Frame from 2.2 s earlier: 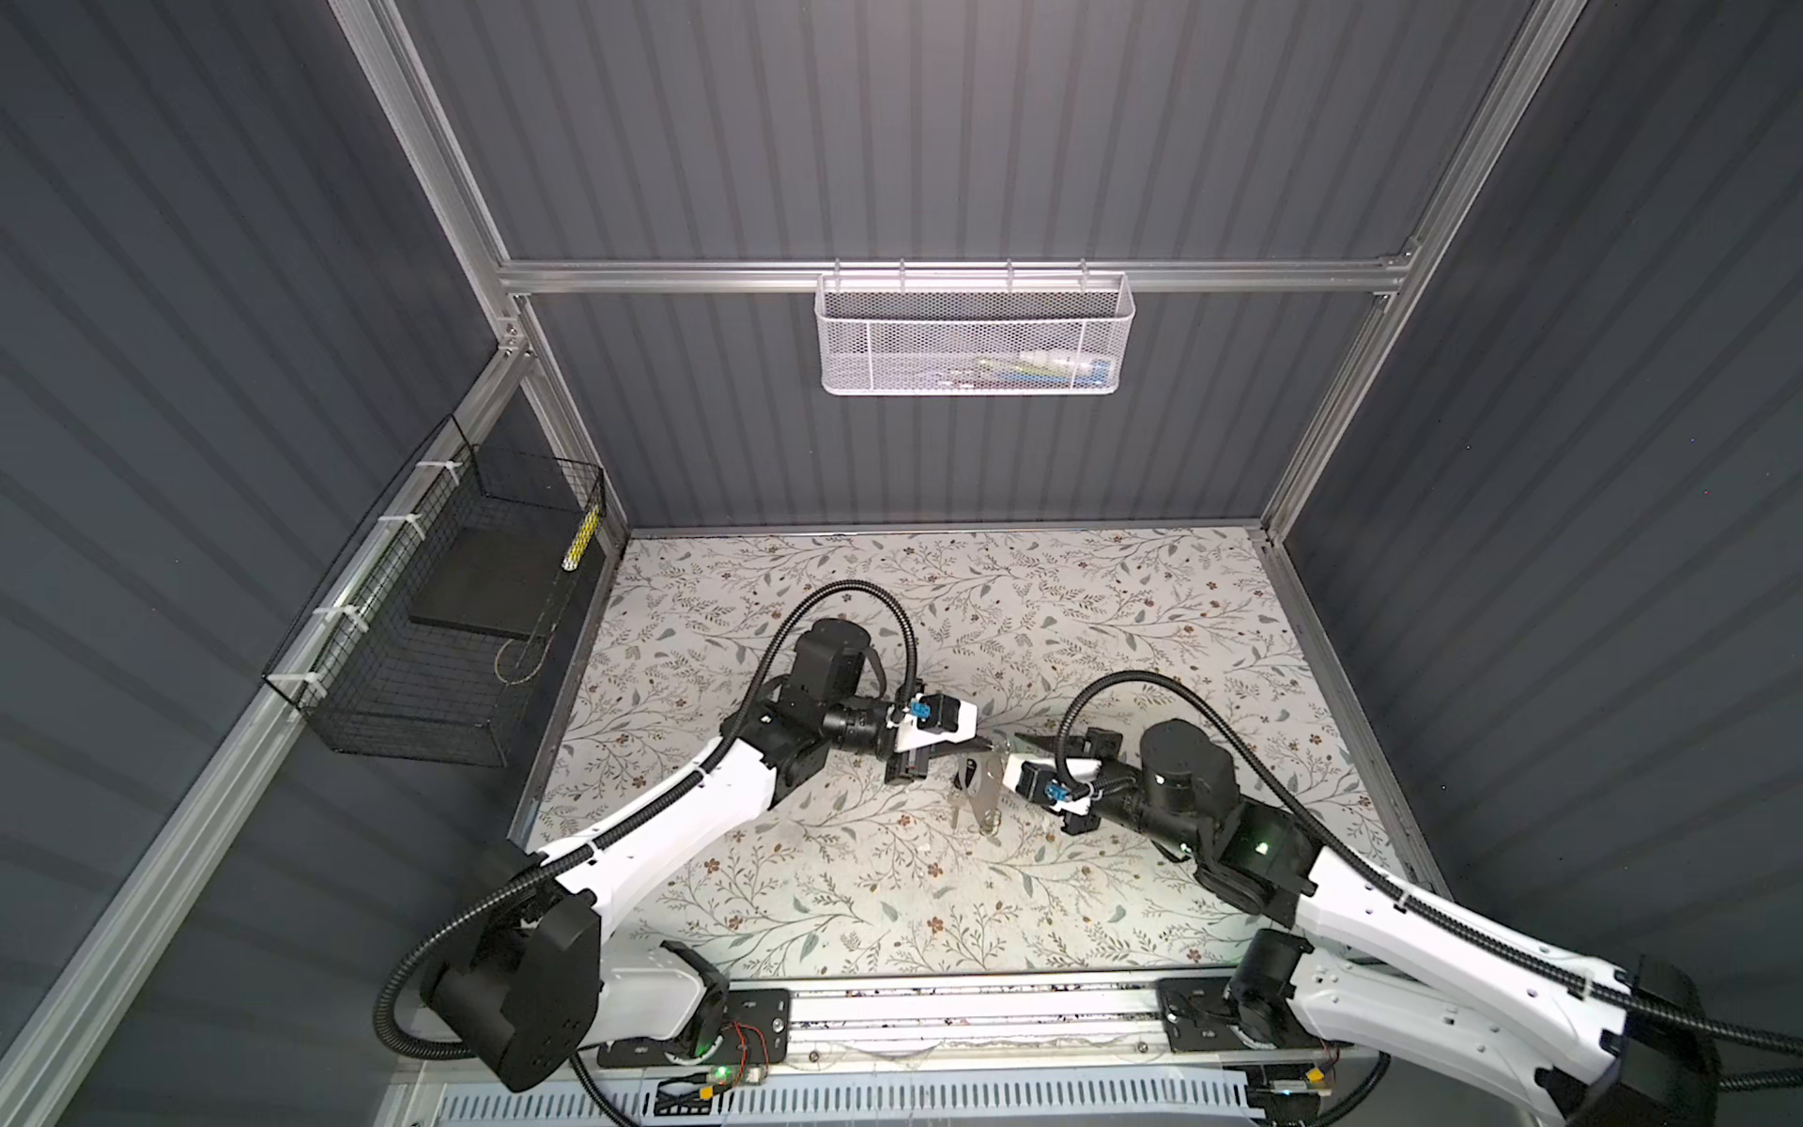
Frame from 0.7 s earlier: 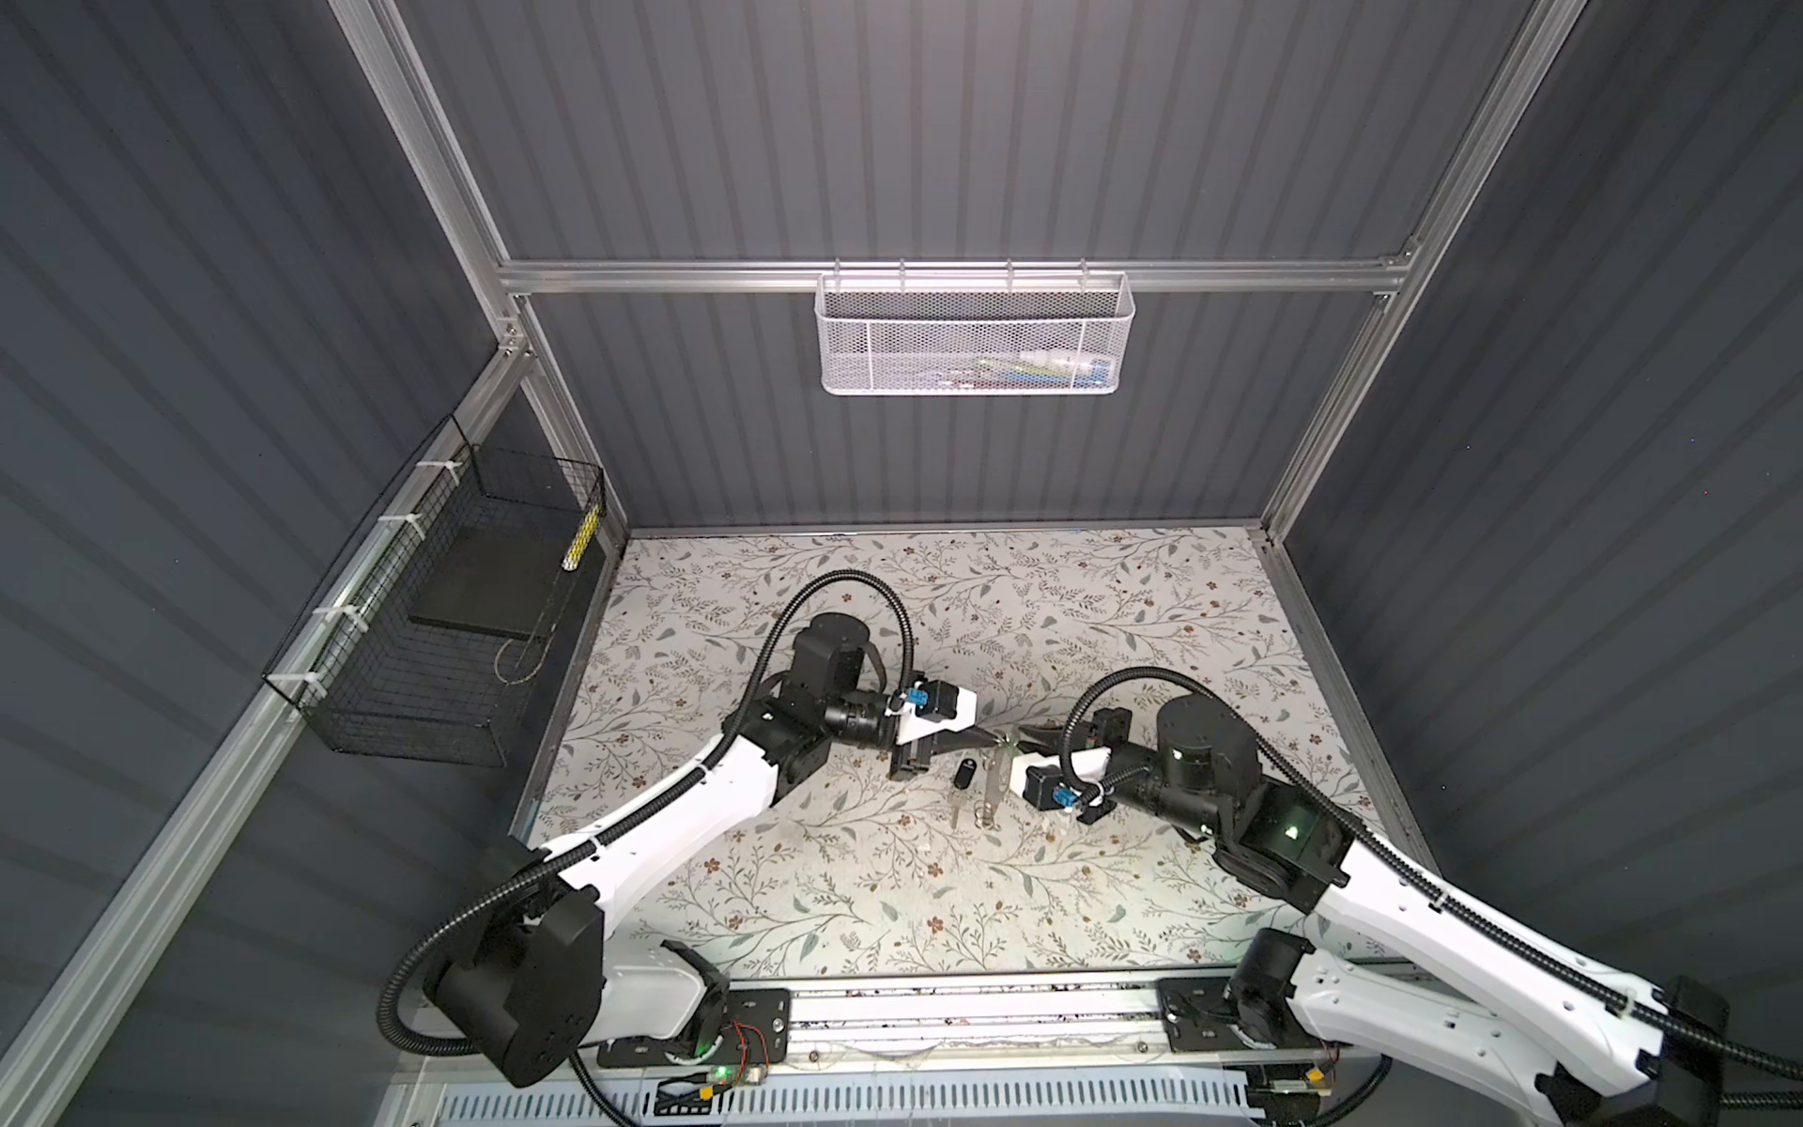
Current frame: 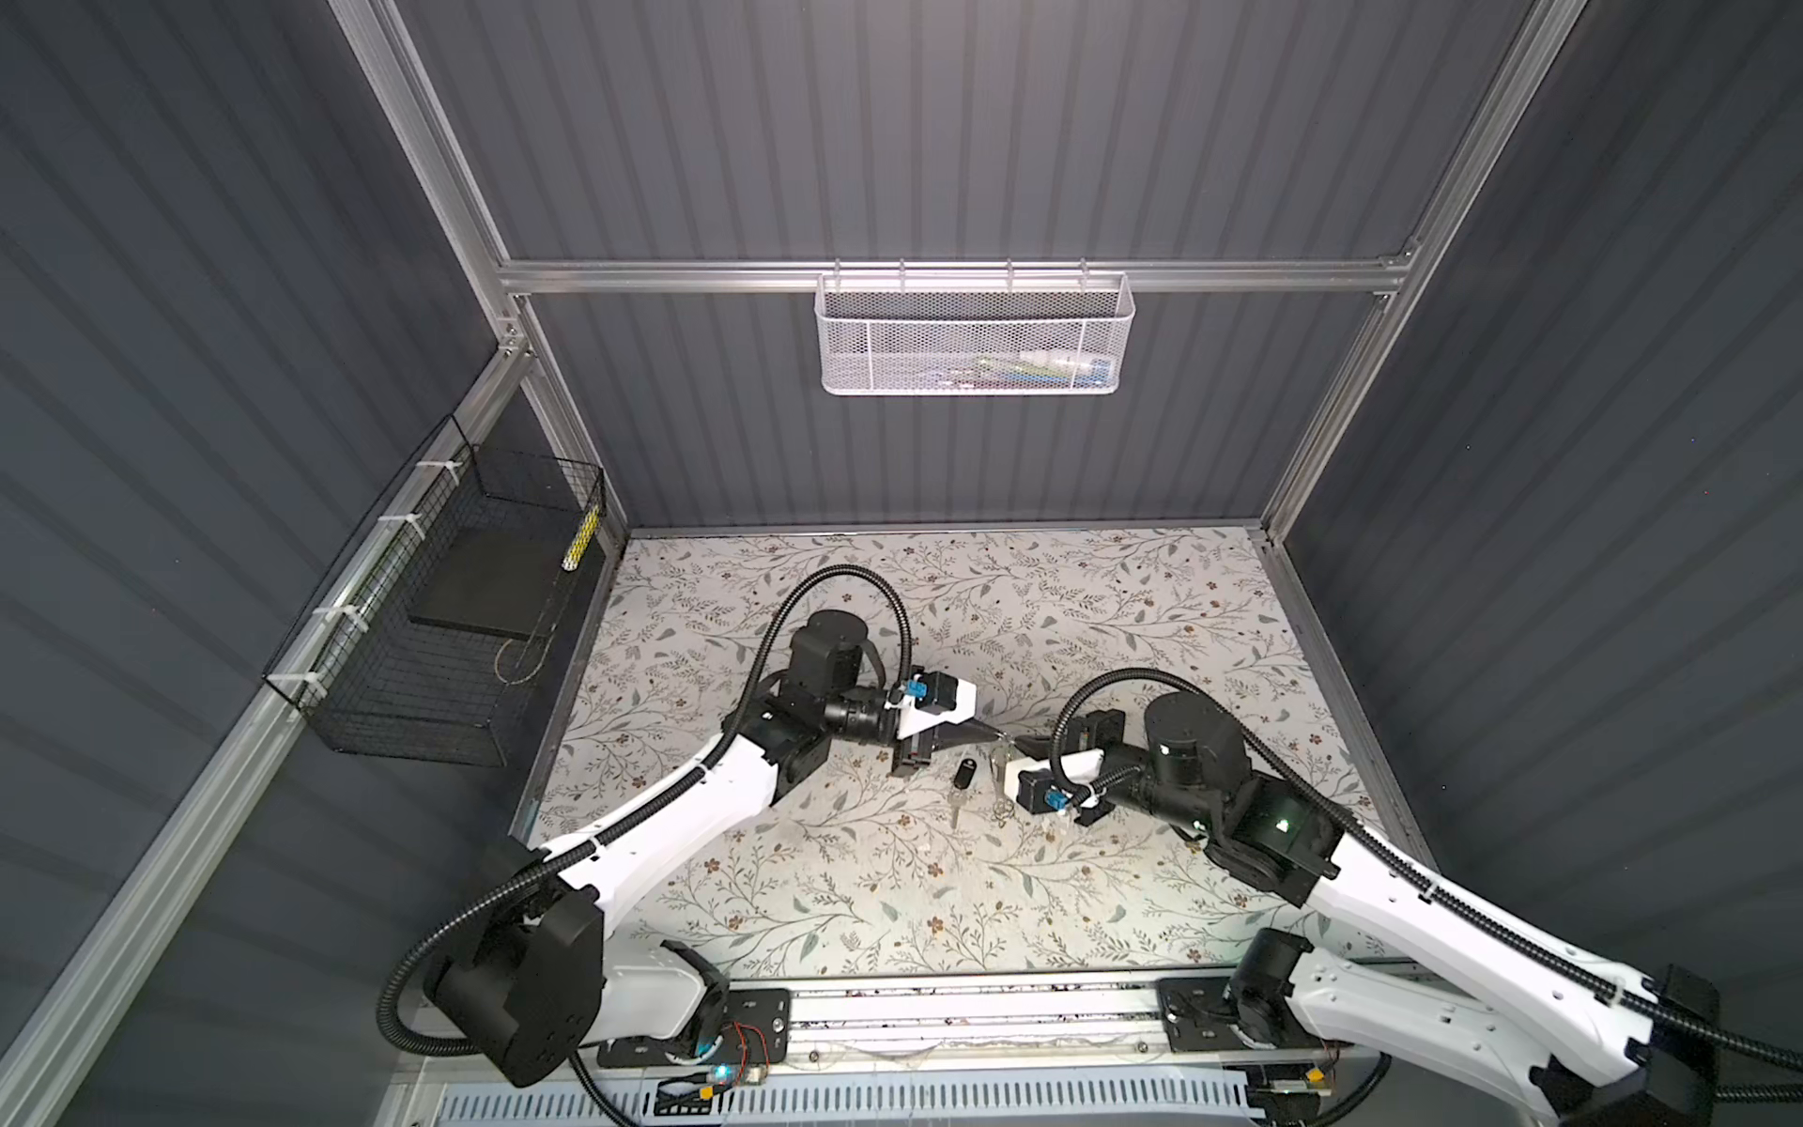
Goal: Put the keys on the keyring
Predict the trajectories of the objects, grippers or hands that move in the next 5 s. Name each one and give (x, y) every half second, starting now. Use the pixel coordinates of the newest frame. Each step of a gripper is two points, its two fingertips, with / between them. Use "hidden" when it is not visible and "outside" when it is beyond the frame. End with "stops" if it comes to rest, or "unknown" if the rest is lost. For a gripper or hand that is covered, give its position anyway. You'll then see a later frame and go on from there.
robot's left gripper: (997, 735)/(997, 736) (1000, 729)/(1000, 729) (998, 729)/(998, 729) (998, 730)/(998, 730) (998, 730)/(998, 730) (997, 732)/(997, 732) (992, 723)/(992, 738) (987, 700)/(987, 724) (1005, 716)/(1003, 741) stops

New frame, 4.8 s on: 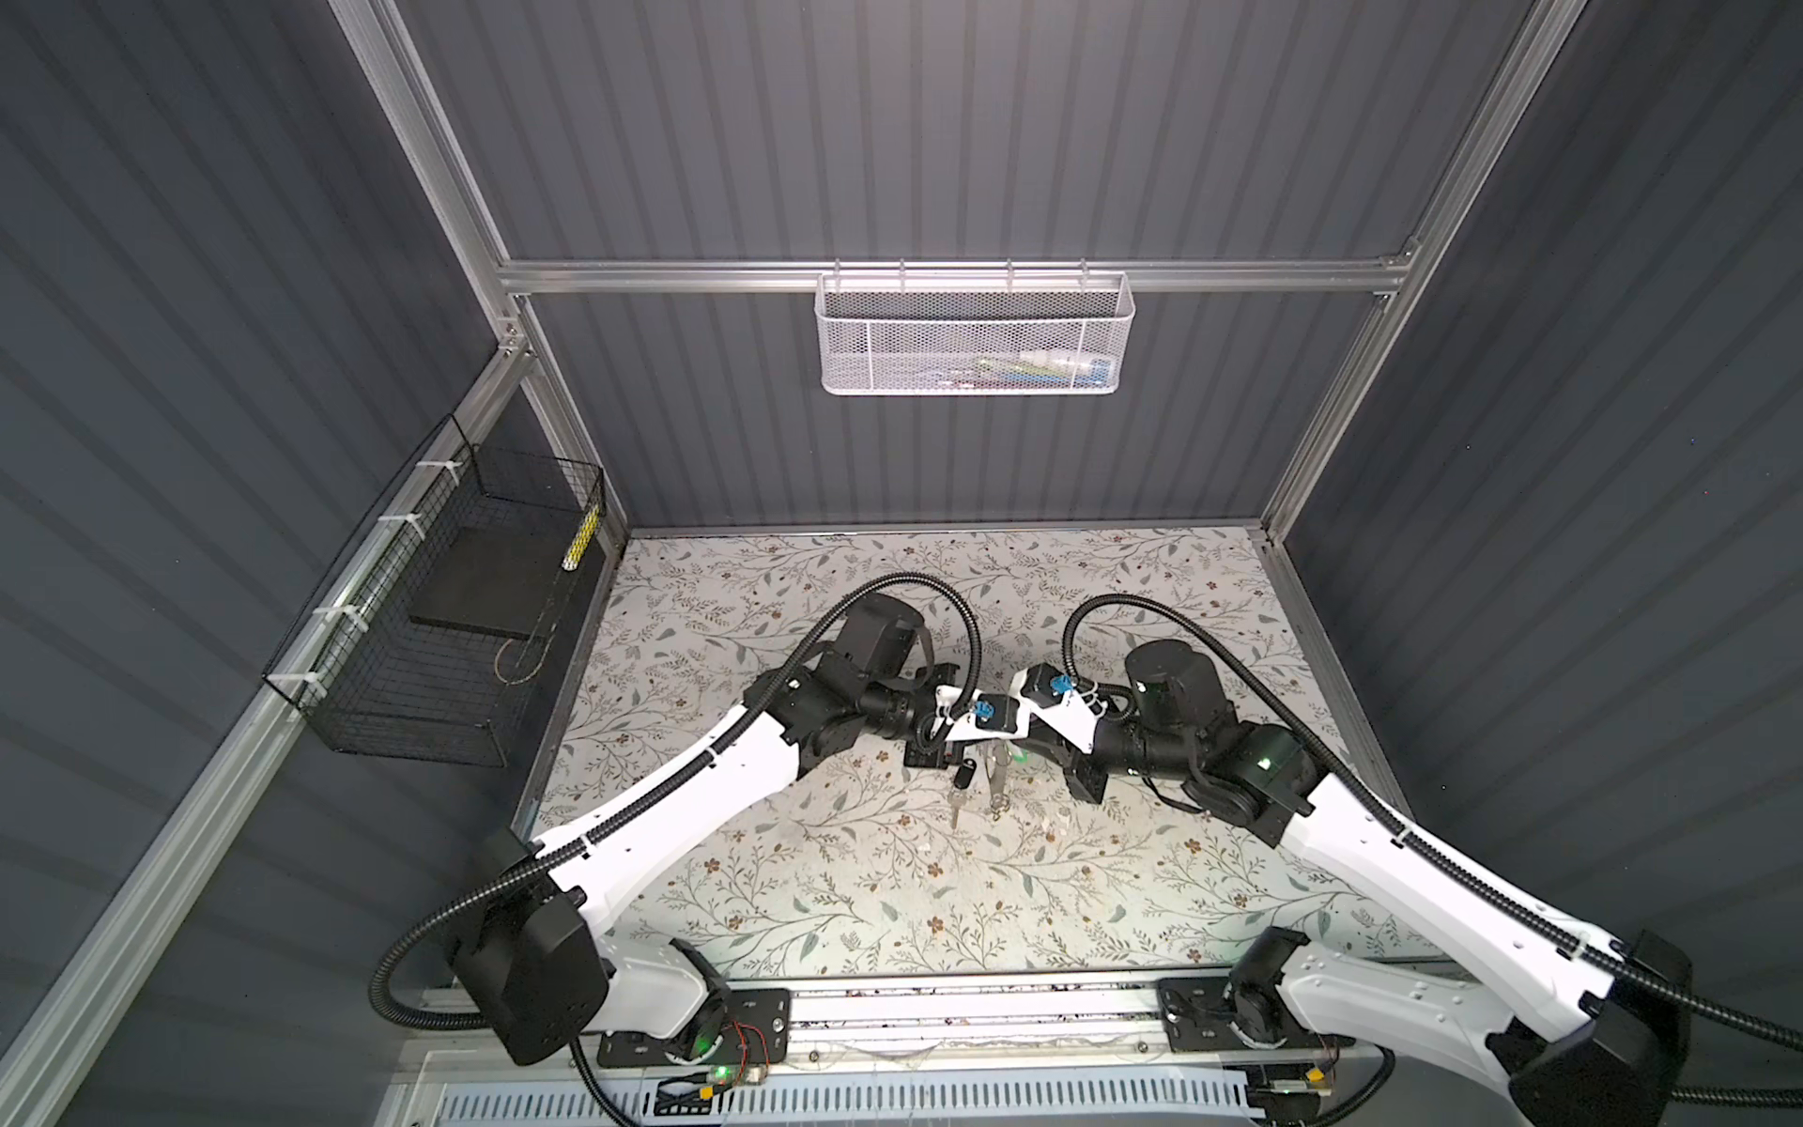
grey metal keyring plate: (997, 769) (1009, 761) (1020, 755) (1021, 745) (1020, 727) (1014, 704) (1034, 693) stops
key with green tag: (1014, 749) (1026, 736) (1036, 725) (1039, 717) (1041, 703) (1037, 680) (1049, 661) (1040, 654) (1049, 662) stops
robot's left gripper: (1005, 729)/(1004, 734) (1013, 722)/(1013, 722) (1027, 711)/(1027, 711) (1031, 704)/(1031, 704) (1029, 676)/(1029, 676) (1036, 648)/(1036, 648) (1037, 634)/(1037, 634) (1038, 637)/(1038, 637) stops
robot's right gripper: (1013, 737)/(1013, 737) (1030, 733)/(1038, 715) (1038, 737)/(1050, 711) (1036, 717)/(1038, 716) (1042, 705)/(1042, 704) (1037, 683)/(1038, 681) (1066, 677)/(1080, 658) (1081, 664)/(1094, 645) (1068, 659)/(1076, 641) (1055, 667)/(1059, 651) (1051, 667)/(1054, 653)

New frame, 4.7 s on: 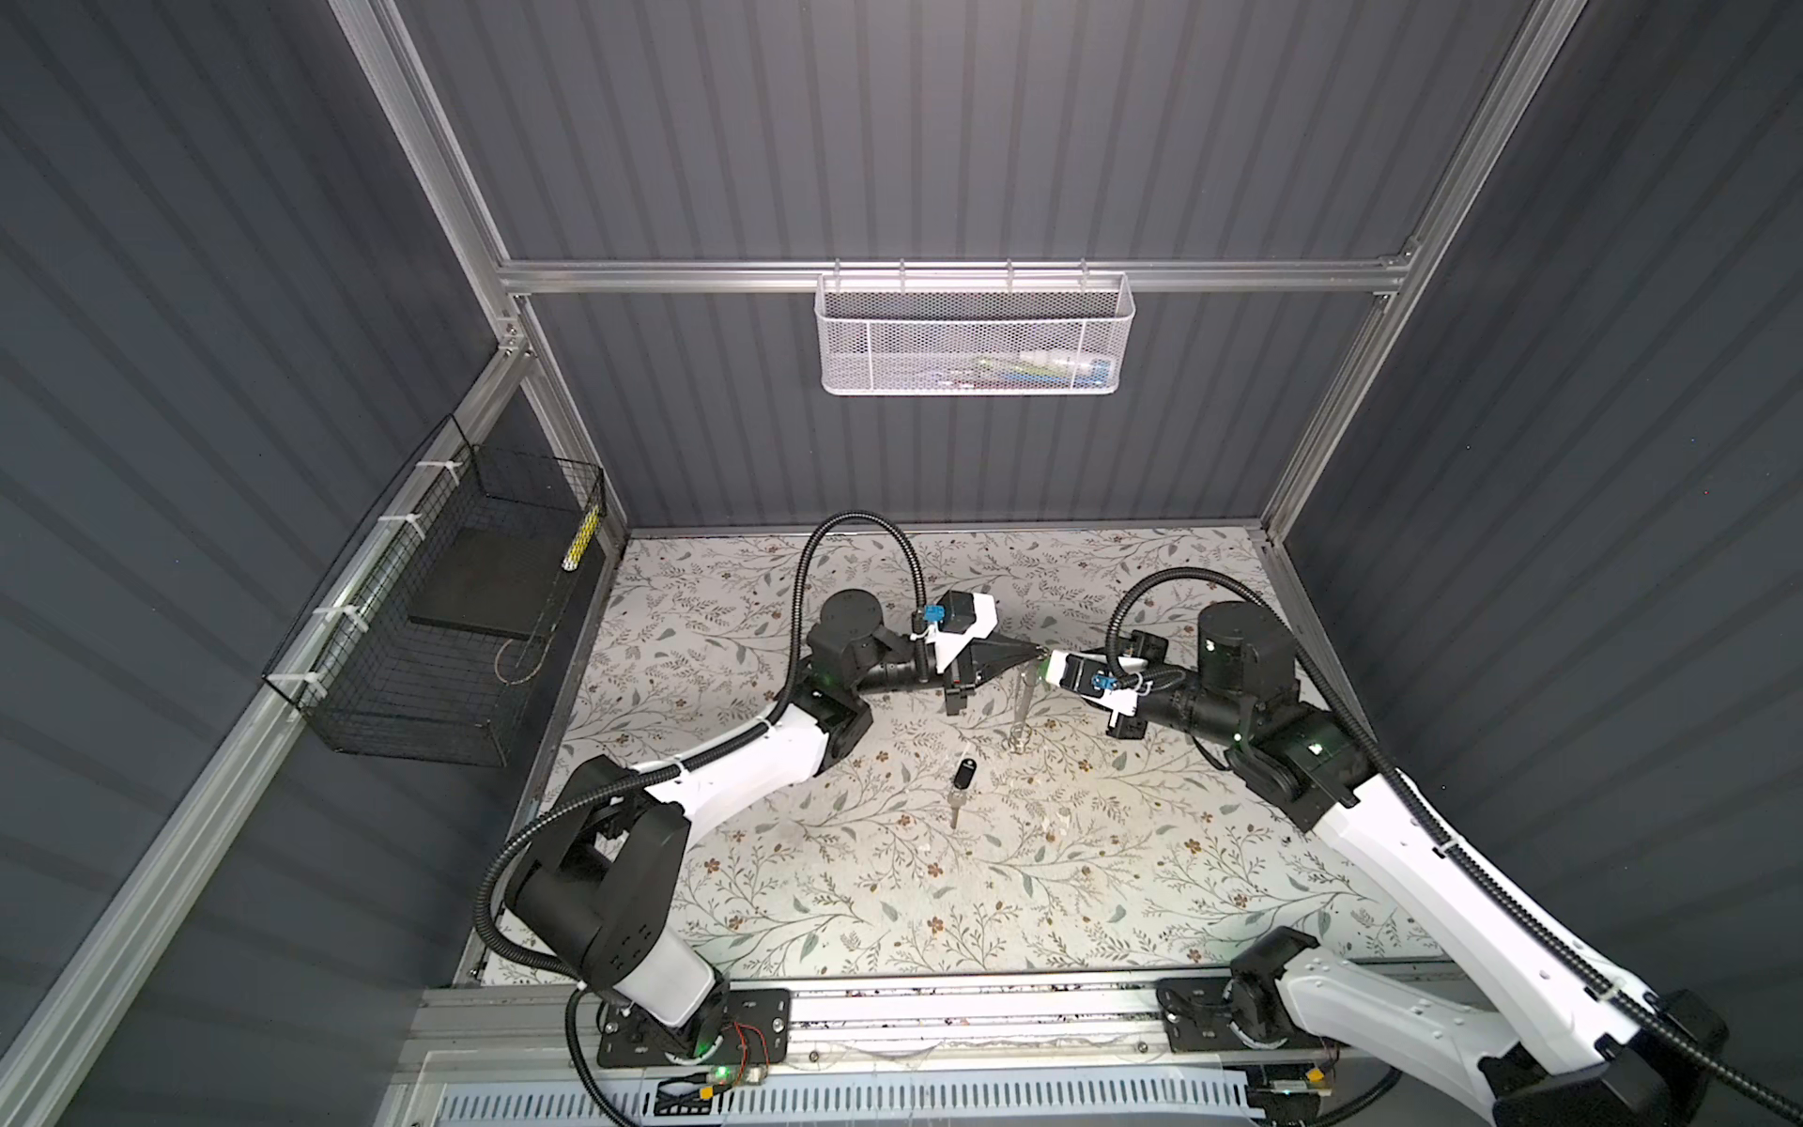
grey metal keyring plate: (1025, 702) (1030, 700) (1031, 699) (1030, 693) (1033, 684) (1035, 688) (1037, 701) (1037, 713) (1041, 718) (1051, 728) (1051, 734)
key with green tag: (1051, 668) (1049, 666) (1048, 665) (1046, 659) (1045, 650) (1048, 653) (1054, 668) (1058, 682) (1060, 685) (1068, 698) (1068, 709)
robot's right gripper: (1052, 668)/(1055, 655) (1053, 660)/(1058, 644) (1052, 656)/(1056, 643) (1053, 648)/(1054, 648) (1047, 640)/(1047, 640) (1052, 650)/(1057, 641) (1073, 664)/(1081, 647) (1055, 667)/(1060, 655) (1057, 666)/(1057, 665) (1068, 683)/(1068, 683) (1068, 694)/(1069, 694)

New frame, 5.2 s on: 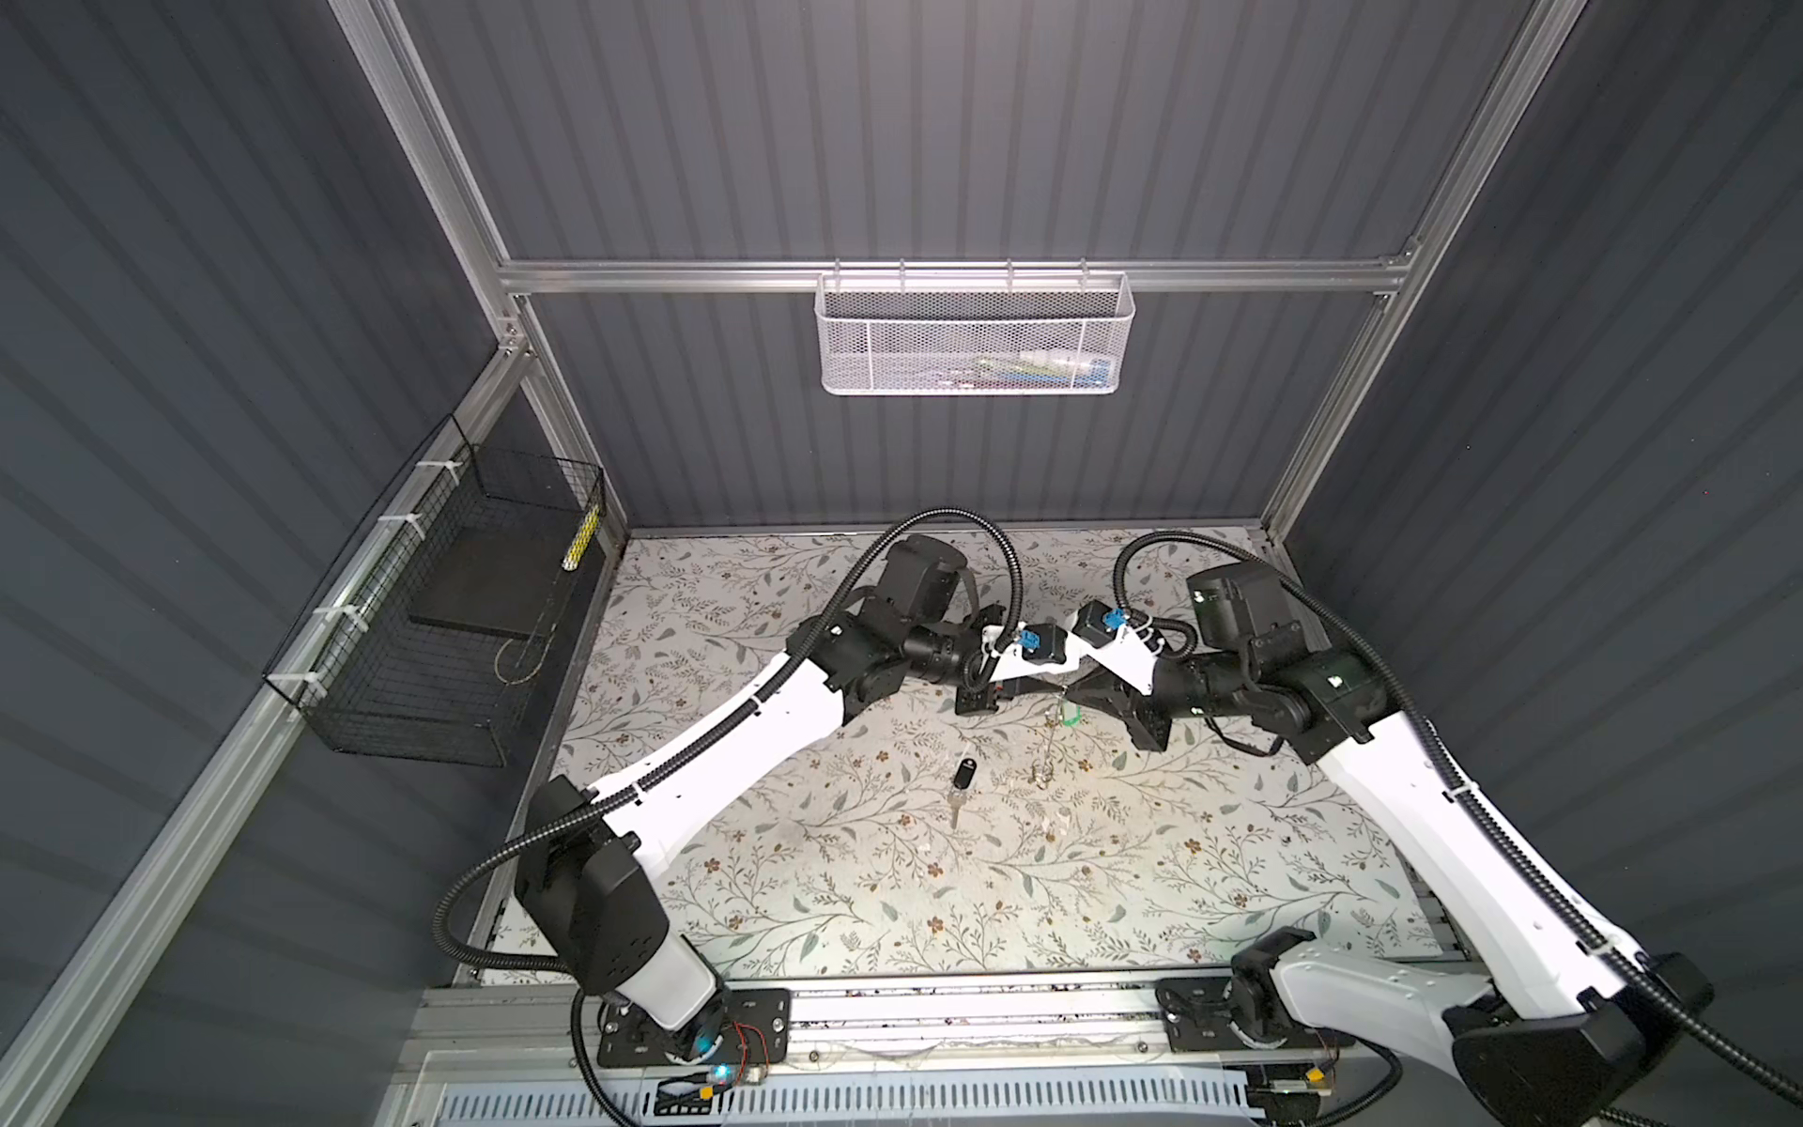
grey metal keyring plate: (1051, 735) (1046, 735) (1048, 731) (1040, 701) stops
key with green tag: (1068, 713) (1065, 713) (1069, 713) (1068, 684) (1068, 666) (1070, 660) (1056, 657) (1053, 662) (1065, 662) (1067, 663) (1041, 658)
robot's left gripper: (1061, 670)/(1060, 688) (1059, 683)/(1058, 688) (1062, 687)/(1062, 687) (1054, 658)/(1054, 658) (1060, 646)/(1060, 646) (1057, 642)/(1057, 642) (1050, 632)/(1050, 632) (1045, 637)/(1045, 637) (1037, 646)/(1037, 647) (1033, 646)/(1038, 658) (971, 607)/(992, 640)
robot's right gripper: (1069, 695)/(1069, 694) (1068, 696)/(1068, 695) (1079, 700)/(1089, 676) (1082, 696)/(1095, 671) (1068, 675)/(1081, 653) (1060, 659)/(1061, 657) (1047, 658)/(1048, 656) (1050, 658)/(1051, 657) (1063, 661)/(1064, 659) (1070, 661)/(1071, 659) (1054, 666)/(1055, 664)

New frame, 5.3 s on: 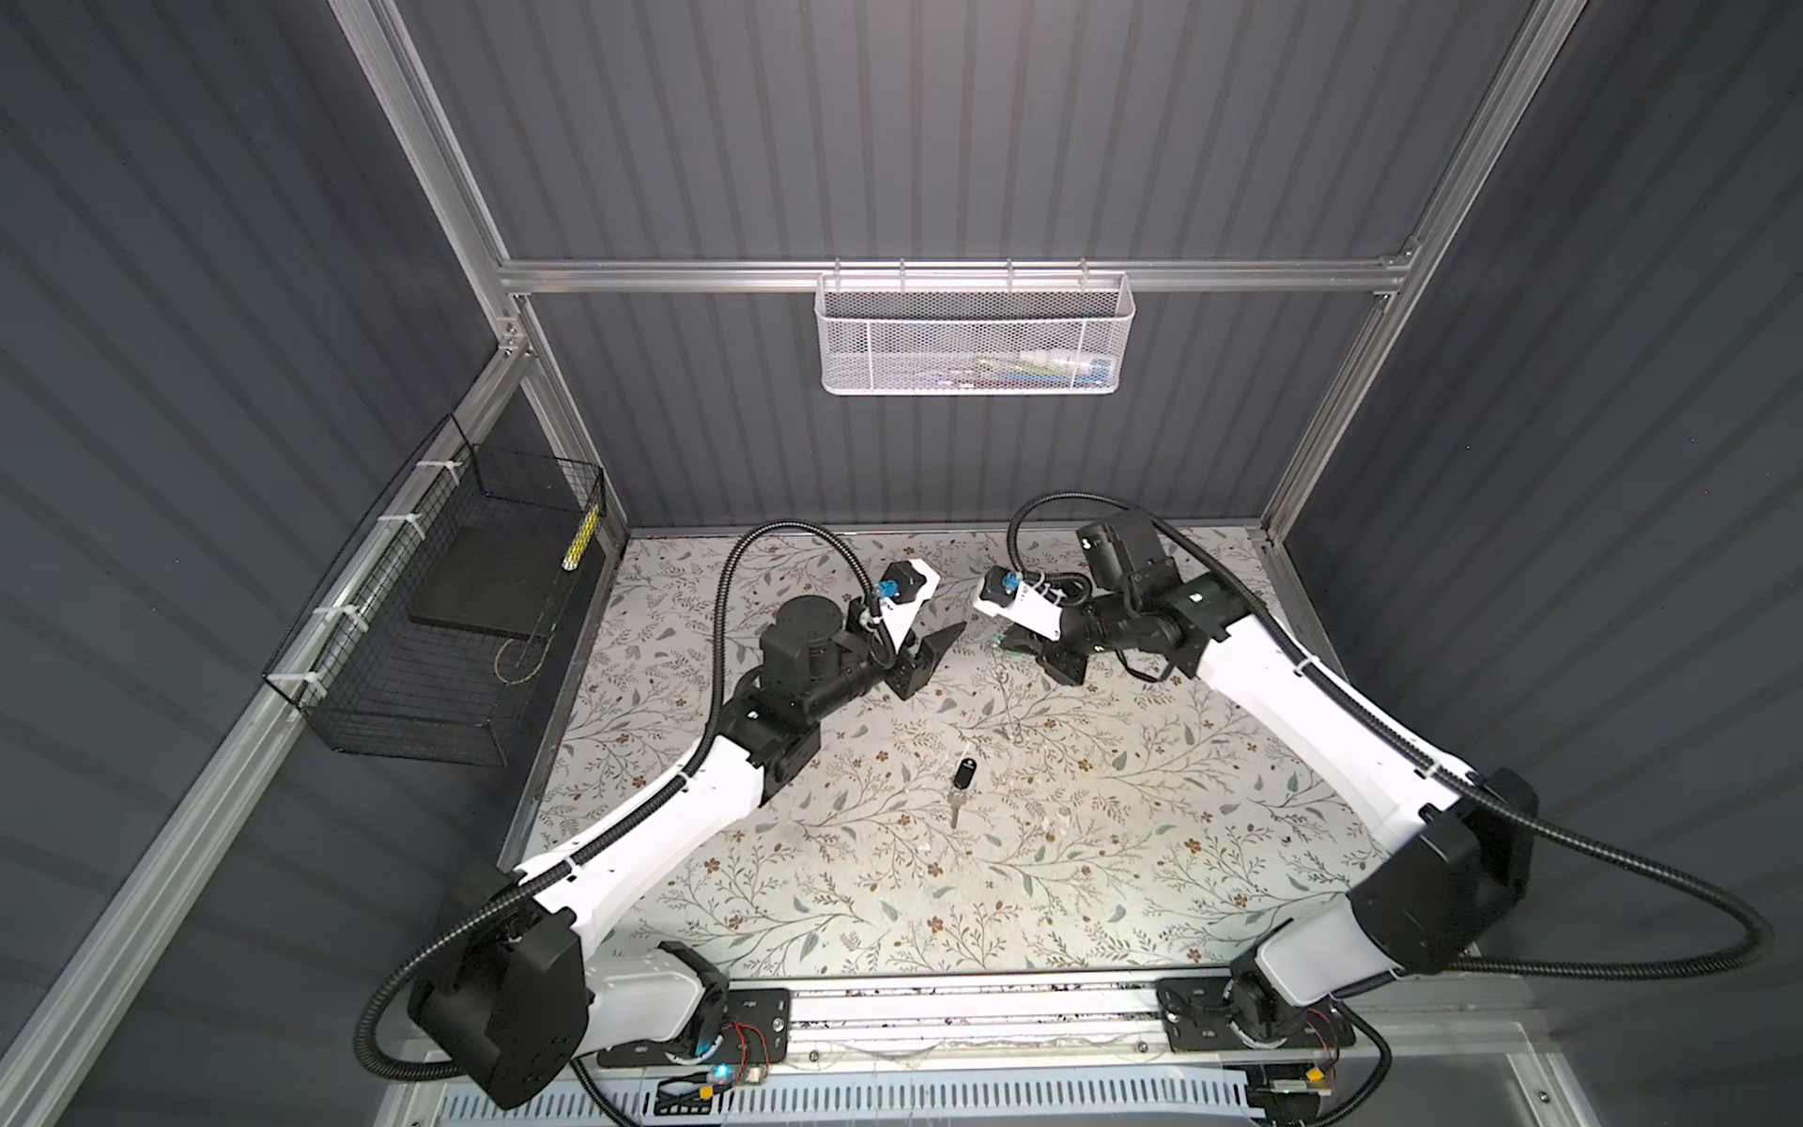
grey metal keyring plate: (992, 662) (941, 668) (983, 696) (991, 703) stops
key with green tag: (1006, 645) (989, 662) (1042, 699) (1063, 721) (1074, 734) (1076, 735) hidden hidden hidden hidden hidden
robot's left gripper: (930, 595)/(961, 624) (899, 615)/(932, 641) (911, 635)/(942, 660) (920, 642)/(949, 667) (916, 643)/(948, 670) (893, 644)/(934, 663) (907, 672)/(942, 681) (922, 698)/(946, 700) stops
robot's right gripper: (1004, 644)/(1004, 642) (981, 666)/(981, 665) (1042, 700)/(1043, 699) (1069, 726)/(1069, 725) (1096, 732)/(1106, 713) (1102, 649)/(1132, 641) (1061, 712)/(1088, 713) (1076, 704)/(1106, 711) (1071, 704)/(1092, 709) stops

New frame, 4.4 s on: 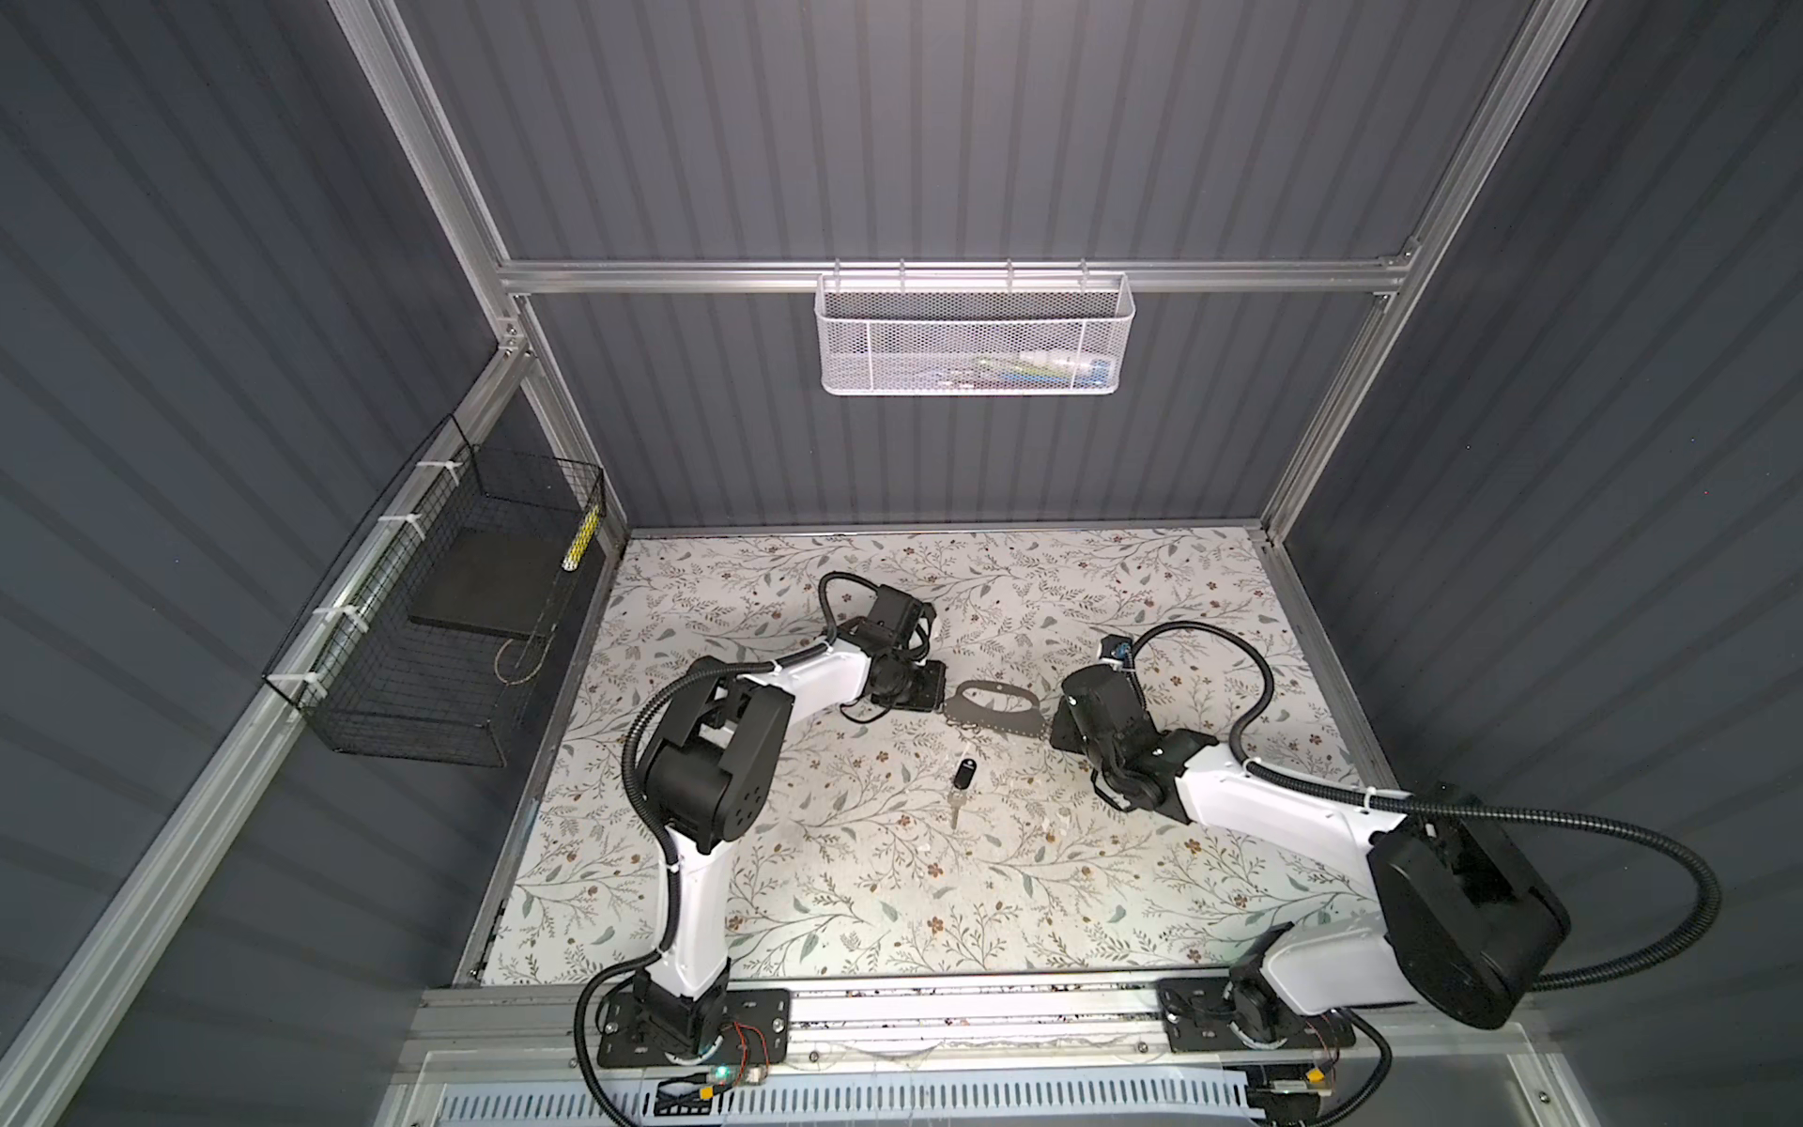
grey metal keyring plate: (995, 707) (995, 707) (995, 707) (997, 704) (1003, 696) (1005, 693) (1012, 696) (1027, 716) (1028, 732) (1035, 740) (1040, 743)
key with green tag: hidden hidden hidden hidden (1068, 738) (1035, 733) (1004, 749) (1009, 778) (1011, 783) (1023, 786) (1033, 791)
robot's left gripper: (936, 697)/(942, 697) (934, 701)/(941, 702) (935, 706)/(939, 706) (939, 704)/(940, 704) (959, 679)/(960, 679) (999, 660)/(1000, 660) (1022, 649)/(1022, 650) (1039, 673)/(1039, 673) (1046, 690)/(1046, 691) stops
robot's right gripper: (1069, 702)/(1084, 706) (1066, 700)/(1082, 703) (1066, 701)/(1080, 704) (1067, 702)/(1080, 704) (1075, 697)/(1095, 699) (1087, 653)/(1115, 642) (1079, 652)/(1094, 637) (1065, 683)/(1071, 669) (1059, 700)/(1064, 686) (1056, 701)/(1059, 691) (1053, 704)/(1054, 701)

